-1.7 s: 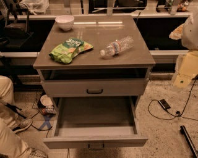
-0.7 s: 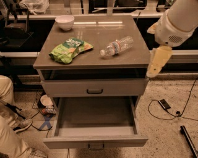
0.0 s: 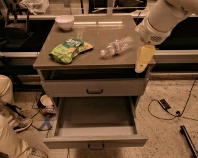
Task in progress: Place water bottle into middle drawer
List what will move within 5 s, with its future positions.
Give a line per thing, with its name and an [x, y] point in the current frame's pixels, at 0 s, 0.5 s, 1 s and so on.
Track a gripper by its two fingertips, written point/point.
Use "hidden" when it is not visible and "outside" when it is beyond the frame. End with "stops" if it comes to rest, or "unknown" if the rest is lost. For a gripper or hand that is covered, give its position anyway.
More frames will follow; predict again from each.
clear plastic water bottle: [118, 47] [118, 47] [118, 47] [118, 47] [118, 47] [118, 47] [118, 47] [118, 49] [123, 49] [131, 52] [145, 63]
robot gripper with yellow fingers: [139, 71]/[136, 29] [137, 67]/[131, 27] [133, 63]/[125, 25] [129, 61]/[120, 26] [126, 59]/[117, 26] [124, 60]/[115, 27] [122, 62]/[113, 32] [121, 59]/[117, 41] [125, 56]/[121, 43] [132, 59]/[130, 46] [145, 70]/[144, 55]

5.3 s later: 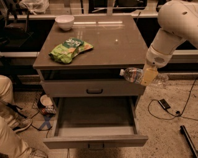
clear plastic water bottle: [145, 77] [141, 82] [132, 95] [123, 99] [113, 104] [107, 108] [106, 110] [107, 114] [108, 116] [108, 118] [110, 118]
robot gripper with yellow fingers: [144, 85]/[143, 70] [140, 89]/[140, 74] [130, 102]/[131, 88] [119, 105]/[122, 93] [109, 109]/[113, 98] [102, 112]/[107, 102] [101, 114]/[106, 103] [103, 117]/[107, 107] [103, 119]/[107, 109] [103, 120]/[107, 111] [105, 121]/[109, 112]

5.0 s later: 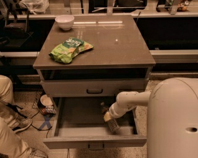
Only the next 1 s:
clear plastic water bottle: [110, 118] [112, 120] [114, 124]
robot gripper with yellow fingers: [105, 121]/[109, 112] [105, 120]/[110, 110] [103, 120]/[112, 105]

